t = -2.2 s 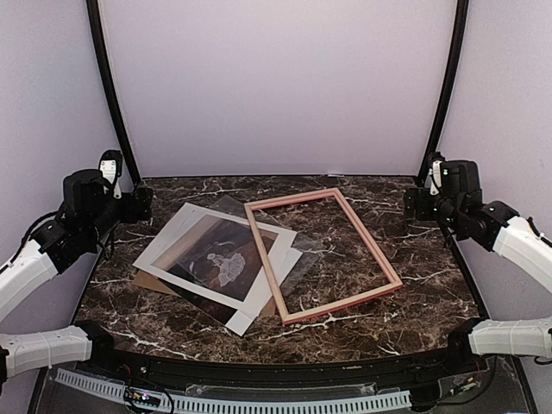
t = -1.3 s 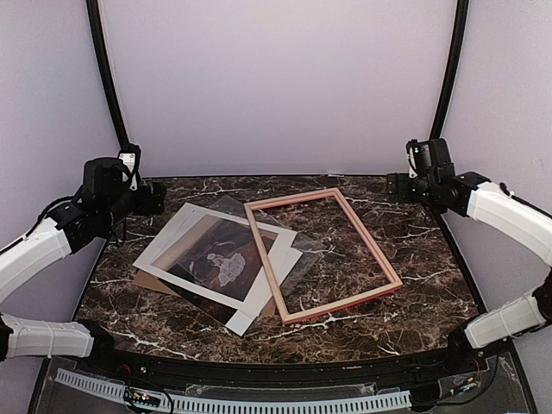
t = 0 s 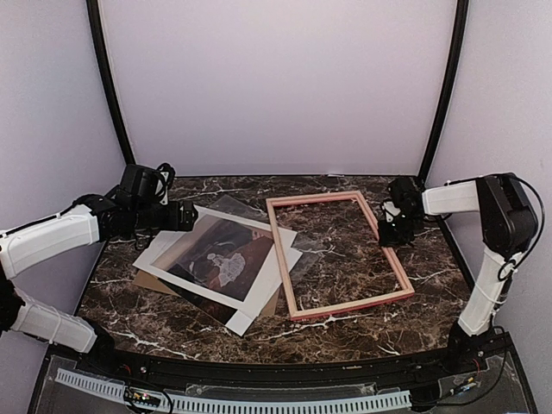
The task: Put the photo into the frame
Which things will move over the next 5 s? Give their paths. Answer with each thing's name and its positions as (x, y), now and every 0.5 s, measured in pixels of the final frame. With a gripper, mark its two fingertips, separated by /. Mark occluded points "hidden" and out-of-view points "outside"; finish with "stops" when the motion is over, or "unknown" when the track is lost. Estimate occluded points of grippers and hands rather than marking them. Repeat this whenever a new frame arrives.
pink wooden picture frame: (333, 250) (348, 250) (359, 248) (361, 248) (364, 250) (366, 252) stops
clear plastic sheet: (243, 250) (241, 250) (240, 250) (240, 250) (240, 250) (240, 250) (240, 250) (240, 250) (240, 250) (237, 253) (232, 257)
robot's left gripper: (166, 214)/(197, 214) (165, 215)/(197, 215) (166, 222)/(198, 226) (170, 223)/(202, 227) (172, 225)/(203, 228) (166, 230)/(198, 233) (163, 248)/(194, 248) (160, 255)/(191, 252) (162, 260)/(192, 255) (163, 273)/(193, 267) (169, 279)/(195, 270)
robot's right gripper: (381, 243)/(388, 243) (399, 251)/(406, 251) (410, 247)/(416, 246) (412, 248)/(419, 247) (414, 248)/(421, 246) (402, 249)/(426, 239) (303, 215)/(328, 206) (274, 230)/(298, 223) (279, 239)/(303, 233) (282, 247)/(303, 242) (283, 262)/(299, 260)

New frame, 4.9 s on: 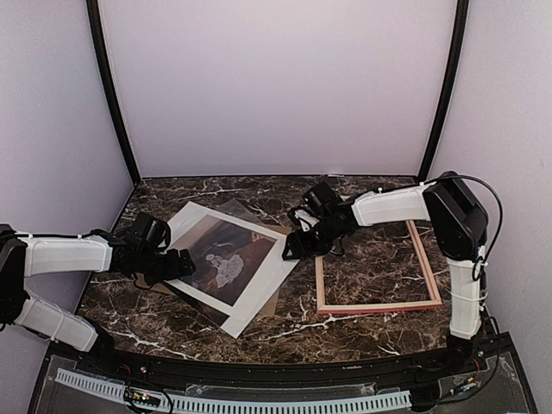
robot's left gripper: (168, 276)/(195, 268) (171, 281)/(195, 271) (174, 282)/(196, 271) (177, 281)/(198, 269) (178, 281)/(195, 265) (182, 283)/(195, 263) (185, 278)/(197, 257) (181, 268)/(192, 246) (180, 262)/(190, 237) (181, 252)/(190, 227) (180, 247)/(188, 221)
robot's right gripper: (284, 258)/(301, 256) (282, 262)/(298, 261) (277, 257)/(294, 256) (276, 259)/(293, 258) (277, 259)/(292, 258) stops

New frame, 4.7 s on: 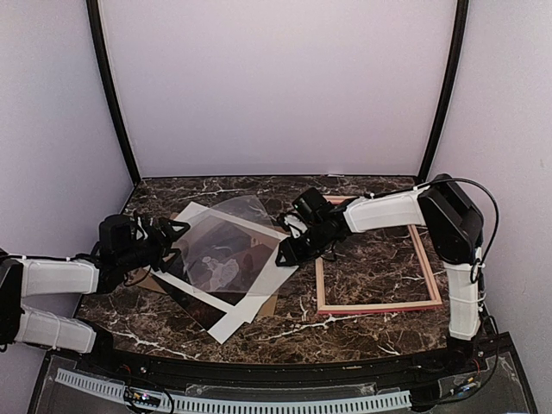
robot's left gripper: (181, 251)/(189, 226) (179, 243)/(187, 217) (177, 244)/(186, 219) (175, 247)/(186, 222) (179, 250)/(193, 228) (166, 255)/(189, 240) (167, 255)/(190, 240) (170, 253)/(192, 239) (175, 250)/(196, 235) stops
robot's right gripper: (277, 265)/(291, 262) (277, 267)/(291, 262) (277, 268)/(291, 262) (276, 269)/(291, 262) (274, 269)/(291, 262) (278, 257)/(297, 253) (265, 229)/(286, 228) (254, 222)/(273, 224) (254, 219)/(269, 224) stops

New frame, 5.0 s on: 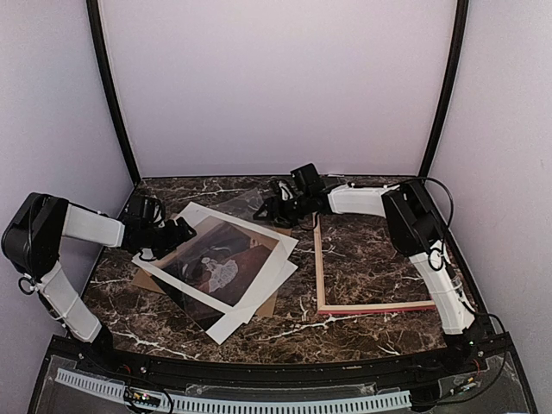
clear plastic sheet: (229, 253) (229, 251) (231, 250) (247, 242) (255, 234) (260, 225) (265, 216) (269, 219) (267, 218) (249, 211) (224, 189)
robot's left gripper: (176, 248)/(196, 234) (176, 248)/(196, 234) (176, 248)/(196, 234) (171, 233)/(191, 219) (193, 222)/(206, 210) (219, 226)/(227, 219) (221, 220)/(226, 216) (222, 219)/(224, 217) (224, 219)/(224, 219) (215, 196)/(215, 195) (195, 172)/(195, 172)
robot's right gripper: (255, 218)/(266, 224) (257, 223)/(264, 226) (262, 233)/(263, 234) (278, 204)/(278, 205) (289, 178)/(289, 178) (289, 176)/(289, 176) (305, 179)/(305, 179) (312, 187)/(312, 187) (313, 193)/(314, 194) (319, 216)/(333, 223) (318, 255)/(339, 257)

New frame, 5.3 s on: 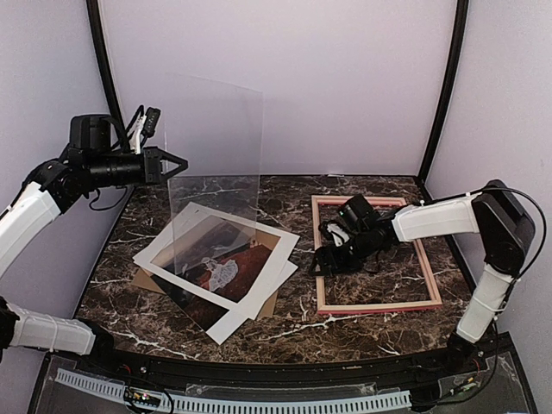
pink wooden picture frame: (369, 253) (363, 256) (352, 262) (342, 262) (336, 260) (335, 260) (335, 260) (335, 260) (333, 262) stops
clear plastic sheet: (215, 171) (215, 175) (213, 172) (213, 172) (214, 172) (218, 172) (231, 176) (250, 185) (269, 193) (295, 201) (350, 214)
white mat border: (219, 254) (218, 254) (214, 254) (204, 255) (197, 256) stops
photo of figure in white dress: (216, 270) (215, 270) (210, 270) (202, 271) (196, 272) (196, 272) (196, 272) (196, 272) (194, 271) stops
brown backing board: (217, 260) (217, 261) (216, 261) (210, 262) (204, 262) stops
robot's left gripper: (187, 165)/(187, 165) (183, 164)/(184, 164) (182, 163)/(183, 163) (183, 163)/(183, 163) (186, 163)/(186, 162) (188, 161)/(189, 161) (202, 163)/(203, 162) (221, 170)/(221, 170) (232, 173)/(232, 173) (261, 181)/(261, 181) (323, 183)/(324, 182)
robot's right gripper: (310, 273)/(331, 272) (293, 291)/(315, 287) (283, 301)/(298, 295) (281, 305)/(293, 300) (276, 312)/(292, 303) (277, 304)/(299, 293) (361, 246)/(387, 247) (386, 261)/(405, 263) (386, 274)/(396, 276) (385, 264)/(405, 270) (419, 221)/(439, 232)

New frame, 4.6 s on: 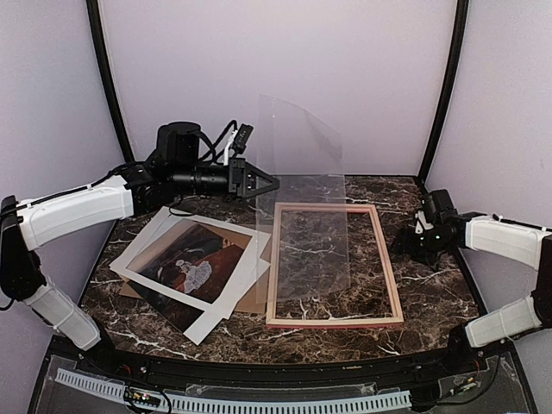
clear plastic sheet: (302, 204) (368, 218) (349, 261) (341, 261) (335, 260) stops
robot's left gripper: (277, 184)/(278, 184) (327, 196)/(328, 196) (312, 246)/(312, 246) (299, 250)/(300, 249) (300, 246)/(301, 246) (299, 241)/(299, 240) (297, 241)/(298, 241) (300, 238)/(300, 237) stops
robot's right gripper: (391, 249)/(412, 257) (421, 219)/(440, 231) (415, 223)/(434, 234) (410, 231)/(429, 241) (399, 233)/(419, 241) (391, 237)/(411, 244) (389, 239)/(408, 246) stops

